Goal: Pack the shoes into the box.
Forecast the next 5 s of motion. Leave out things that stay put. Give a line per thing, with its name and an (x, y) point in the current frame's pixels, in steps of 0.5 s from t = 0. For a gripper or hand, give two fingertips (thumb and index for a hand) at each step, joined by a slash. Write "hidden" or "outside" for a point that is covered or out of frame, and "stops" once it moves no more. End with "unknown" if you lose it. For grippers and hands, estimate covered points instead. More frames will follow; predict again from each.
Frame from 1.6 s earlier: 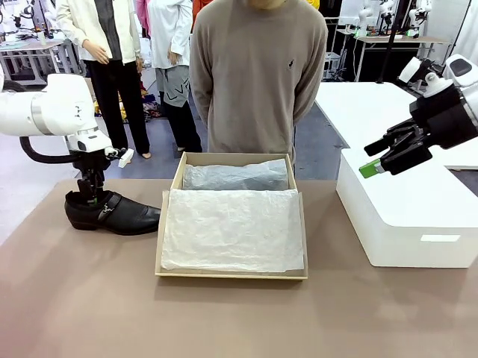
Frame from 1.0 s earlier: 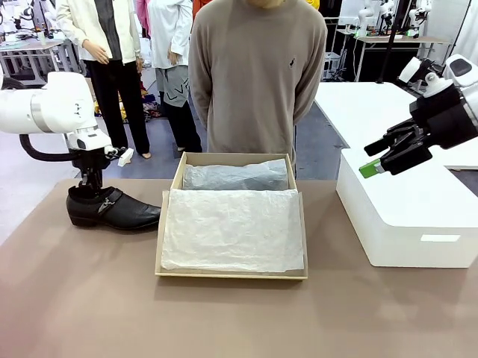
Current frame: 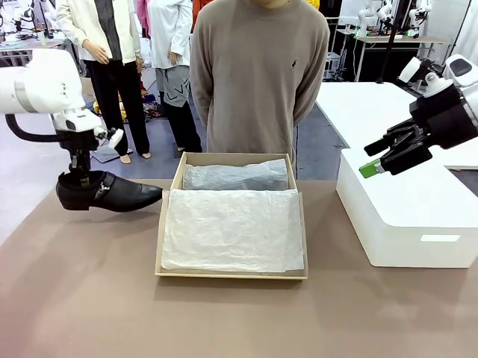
black leather shoe: (107, 192) (106, 180) (105, 168) (107, 157) (121, 151) (135, 144) (150, 140) (165, 141) (181, 142) (189, 143) (197, 145)
robot's left gripper: (86, 186)/(86, 185) (77, 165)/(77, 165) (83, 157)/(82, 156) (83, 161)/(83, 160) (98, 145)/(96, 144) (129, 140)/(127, 141) (132, 142)/(130, 142) (136, 143)/(134, 143) (179, 143)/(177, 144) (205, 147)/(204, 148) (206, 149)/(205, 150)

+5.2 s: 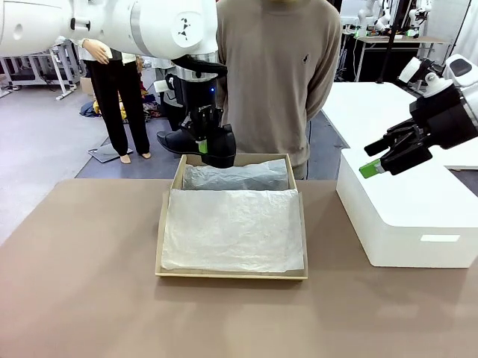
black leather shoe: (200, 145) (219, 148) (229, 153) (235, 159) (236, 161) (237, 165) (237, 169) (237, 174) (237, 178) (235, 188) (235, 194)
robot's left gripper: (207, 150)/(206, 150) (235, 154)/(234, 155) (253, 161)/(253, 162) (256, 165)/(255, 166) (256, 166)/(256, 167) (260, 170)/(260, 171) (260, 174)/(260, 175) (259, 180)/(259, 181) (259, 183)/(259, 184) (258, 177)/(257, 184) (257, 155)/(254, 170)

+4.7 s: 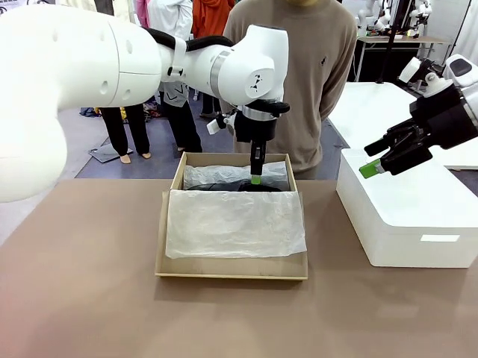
hand on the right: outside outside outside outside outside (324, 162)/(328, 166) (300, 167)/(302, 171) (269, 173)/(270, 178) (246, 182)/(247, 190) (253, 204)/(259, 219) (259, 227)/(270, 249)
robot's left gripper: (258, 170)/(256, 180) (253, 150)/(251, 167) (258, 152)/(255, 169) (258, 152)/(255, 169) (254, 140)/(241, 156) (226, 133)/(194, 139) (211, 136)/(175, 137) (213, 138)/(177, 139) (185, 136)/(150, 128) (140, 125)/(123, 114) (125, 129)/(122, 117)

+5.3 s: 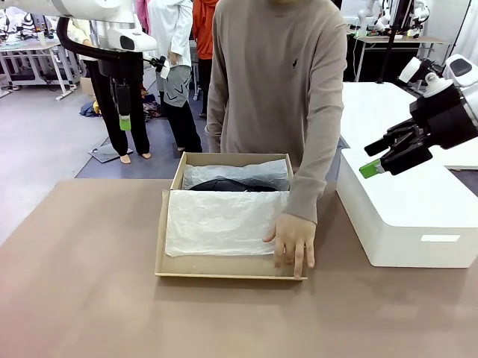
white tissue paper: (235, 222) (233, 188) (233, 168) (235, 180) stops
hand on the left: outside outside (236, 112)/(226, 119) (205, 164)/(200, 172) (218, 156)/(207, 163) (234, 145)/(227, 148) outside outside outside outside outside
hand on the right: (264, 240)/(277, 266) (267, 166)/(267, 171) (258, 148)/(257, 157) (262, 164)/(264, 171) (277, 150)/(281, 157) (311, 142)/(316, 150) (320, 169)/(323, 174) outside outside outside outside
robot's left gripper: (126, 128)/(123, 116) (127, 129)/(127, 117) (117, 130)/(128, 119) (113, 136)/(123, 126) (118, 136)/(122, 131) (118, 133)/(118, 133) (118, 132)/(118, 132) (121, 145)/(121, 145) (126, 167)/(126, 167) (137, 184)/(137, 184) (141, 193)/(141, 193)

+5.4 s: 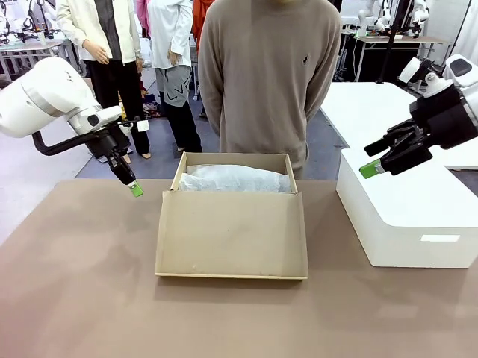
cardboard shoebox lid: (232, 234) (232, 234) (232, 234) (232, 234) (232, 234) (232, 234) (232, 234) (232, 233) (232, 215) (233, 198) (233, 183)
robot's left gripper: (140, 194)/(140, 194) (142, 199)/(142, 199) (150, 211)/(150, 211) (156, 219)/(156, 219) (161, 225)/(161, 225) (166, 229)/(166, 229) (170, 233)/(170, 233) (171, 234)/(171, 234) (168, 230)/(168, 230) (170, 213)/(170, 213) (175, 193)/(175, 193)

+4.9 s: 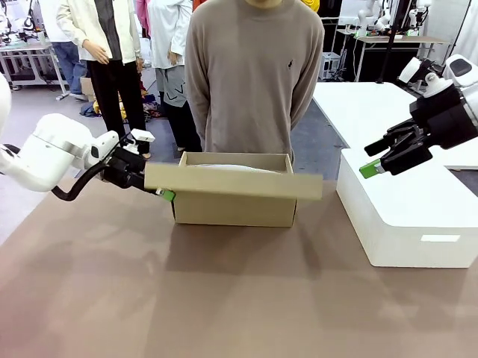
cardboard shoebox lid: (233, 184) (234, 180) (234, 175) stops
robot's left gripper: (174, 198)/(174, 198) (181, 176)/(181, 176) (184, 164)/(184, 164) (180, 166)/(180, 166) (182, 164)/(182, 164) (181, 163)/(181, 163) (155, 156)/(155, 155) (129, 159)/(128, 152) (97, 178)/(96, 163) (92, 196)/(85, 178) (94, 197)/(87, 179)
robot's right gripper: (368, 153)/(363, 173) (368, 153)/(363, 173) (368, 153)/(363, 173) (368, 153)/(363, 173) (368, 153)/(363, 173) (368, 153)/(363, 173) (368, 153)/(363, 173) (342, 147)/(339, 160) (304, 137)/(303, 139) (276, 143)/(276, 143) (275, 142)/(275, 142)

